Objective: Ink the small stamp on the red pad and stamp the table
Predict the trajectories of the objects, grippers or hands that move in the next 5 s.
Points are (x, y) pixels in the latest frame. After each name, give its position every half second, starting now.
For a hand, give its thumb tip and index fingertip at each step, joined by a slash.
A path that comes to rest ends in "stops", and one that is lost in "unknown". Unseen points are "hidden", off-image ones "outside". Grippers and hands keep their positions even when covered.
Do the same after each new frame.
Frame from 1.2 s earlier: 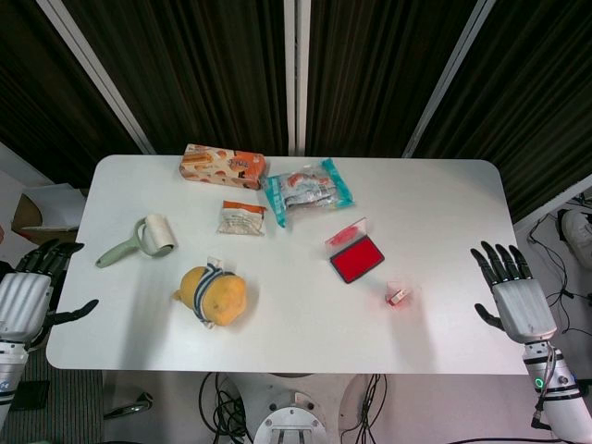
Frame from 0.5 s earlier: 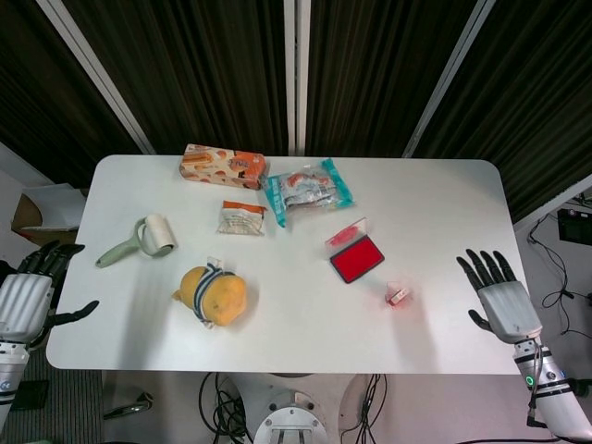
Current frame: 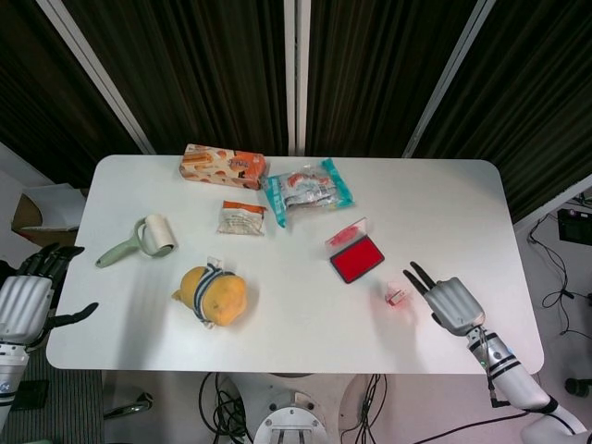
small stamp: (398, 297) (398, 297) (398, 297) (398, 297) (397, 296) (379, 270) (355, 262) (354, 261) (368, 260) (386, 280) (394, 292)
right robot hand: (432, 314)/(403, 270) (410, 309)/(384, 275) (402, 304)/(386, 282) (399, 302)/(386, 284) (398, 301)/(387, 285) (379, 276)/(369, 259) (354, 267)/(342, 249) (353, 265)/(340, 248) (367, 266)/(356, 247) (386, 286)/(375, 266) (394, 297)/(382, 278)

